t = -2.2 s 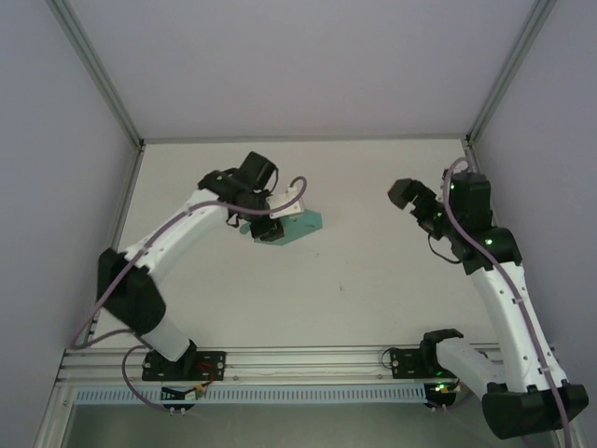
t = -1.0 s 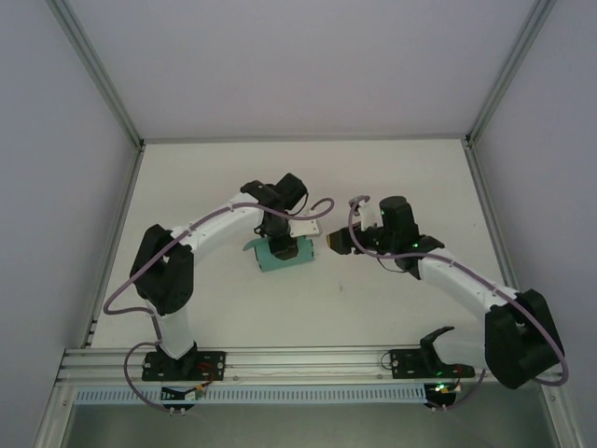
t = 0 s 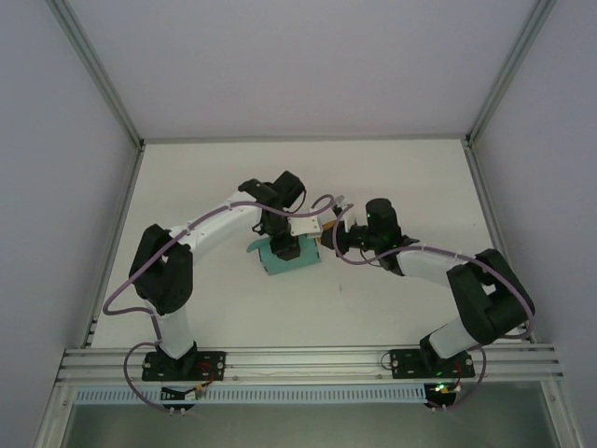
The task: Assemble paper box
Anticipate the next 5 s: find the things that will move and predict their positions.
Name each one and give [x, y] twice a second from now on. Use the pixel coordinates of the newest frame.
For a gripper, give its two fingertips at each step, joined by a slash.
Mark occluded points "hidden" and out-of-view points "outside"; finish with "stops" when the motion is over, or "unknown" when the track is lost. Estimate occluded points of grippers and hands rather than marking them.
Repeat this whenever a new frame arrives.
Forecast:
robot's left gripper: [295, 240]/[296, 252] [287, 246]/[290, 261] [283, 244]/[287, 261] [283, 244]/[287, 256] [289, 245]/[291, 258] [290, 244]/[292, 258] [295, 243]/[298, 256] stops
robot's right gripper: [315, 230]/[315, 229] [321, 238]/[321, 238] [322, 239]/[322, 239] [324, 246]/[330, 239] [321, 230]/[329, 221] [323, 232]/[323, 232] [326, 231]/[326, 231] [325, 230]/[325, 230] [325, 232]/[325, 232] [327, 233]/[327, 233] [328, 237]/[328, 237]

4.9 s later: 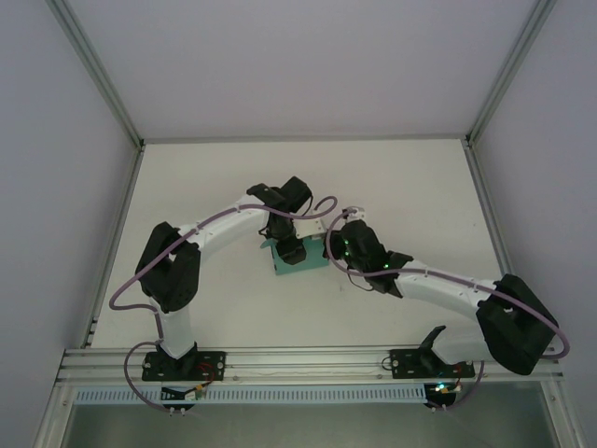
teal paper box: [299, 254] [298, 255] [294, 255] [292, 256] [290, 258] stops
robot's left gripper: [297, 242]/[300, 255] [297, 243]/[301, 257] [299, 242]/[304, 257] [302, 229]/[312, 257] [286, 211]/[301, 241] [243, 234]/[259, 243] [250, 248]/[257, 252] [249, 241]/[256, 246] [255, 246]/[255, 246] stops
robot's right gripper: [328, 234]/[328, 234] [329, 241]/[329, 241] [323, 242]/[323, 242] [319, 242]/[319, 242] [318, 244]/[318, 244] [315, 243]/[315, 243] [314, 243]/[314, 243] stops

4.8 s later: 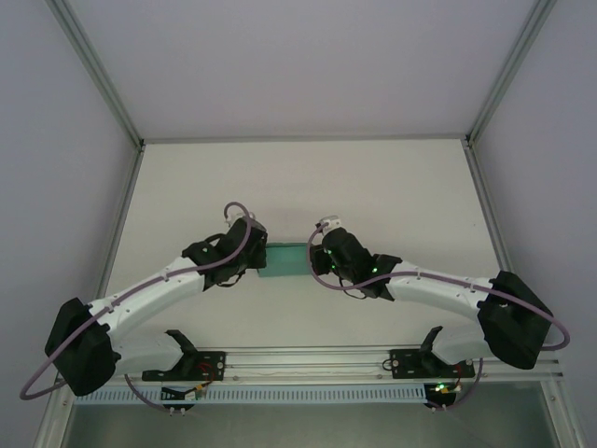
teal paper box: [285, 259] [287, 259] [289, 259] [290, 259] [291, 260] [293, 262] [291, 262] [284, 279] [283, 285] stops
robot's left gripper: [257, 246]/[257, 246] [259, 249]/[259, 249] [261, 249]/[261, 249] [260, 249]/[260, 249] [262, 249]/[262, 249] [257, 253]/[267, 254] [259, 256]/[279, 261] [237, 240]/[273, 240] [231, 252]/[263, 246] [256, 292]/[284, 290] [268, 297]/[293, 294]
robot's right gripper: [313, 247]/[313, 247] [314, 246]/[314, 246] [315, 252]/[324, 250] [311, 233]/[332, 229] [316, 233]/[330, 232] [315, 240]/[328, 239] [313, 240]/[326, 239] [311, 246]/[323, 244] [316, 263]/[332, 258] [298, 264]/[315, 258] [295, 275]/[307, 271]

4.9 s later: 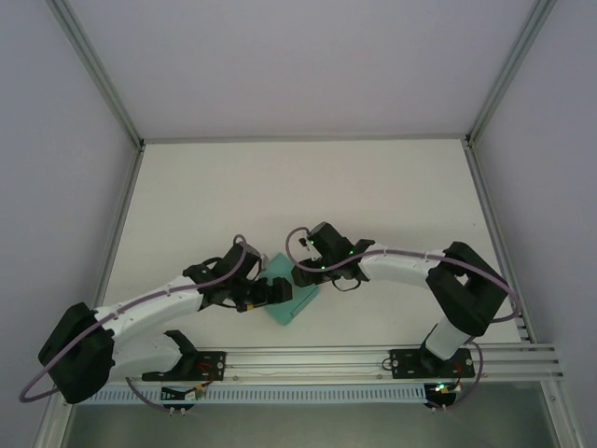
teal paper box: [284, 288] [290, 277] [296, 266] [302, 255] [299, 257] [292, 263] [289, 265] [289, 264] [287, 264] stops
robot's left gripper: [266, 297]/[292, 294] [275, 291]/[295, 289] [286, 279]/[294, 277] [295, 254]/[302, 253] [284, 260]/[301, 260] [275, 271]/[298, 270] [277, 283]/[296, 281] [280, 287]/[295, 285] [285, 283]/[290, 283] [237, 256]/[267, 247] [257, 246]/[278, 240]
robot's right gripper: [295, 275]/[309, 270] [296, 273]/[303, 271] [301, 265]/[308, 264] [314, 244]/[320, 244] [311, 251]/[316, 251] [304, 259]/[308, 259] [302, 260]/[305, 260] [301, 260]/[304, 260] [304, 259]/[306, 259] [300, 260]/[302, 260] [299, 261]/[301, 261]

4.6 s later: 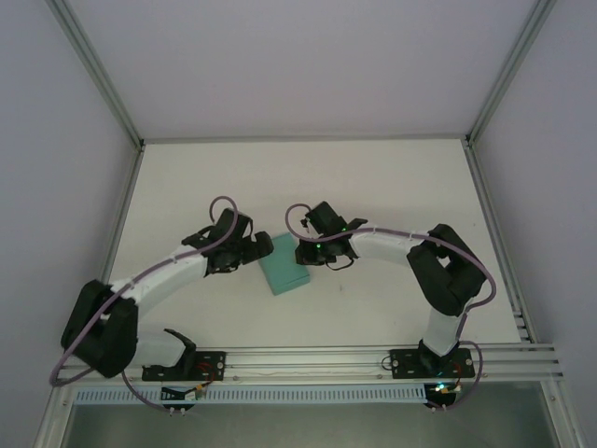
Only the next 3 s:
robot's left gripper: [237, 253]/[267, 243] [257, 246]/[278, 241] [270, 236]/[275, 235] [266, 235]/[279, 232] [209, 197]/[244, 188] [170, 236]/[202, 228] [179, 222]/[210, 217]
robot's right gripper: [299, 260]/[301, 260] [299, 261]/[300, 261] [300, 259]/[302, 259] [300, 254]/[304, 254] [310, 213]/[342, 211] [389, 225]/[421, 226] [399, 209]/[430, 214]

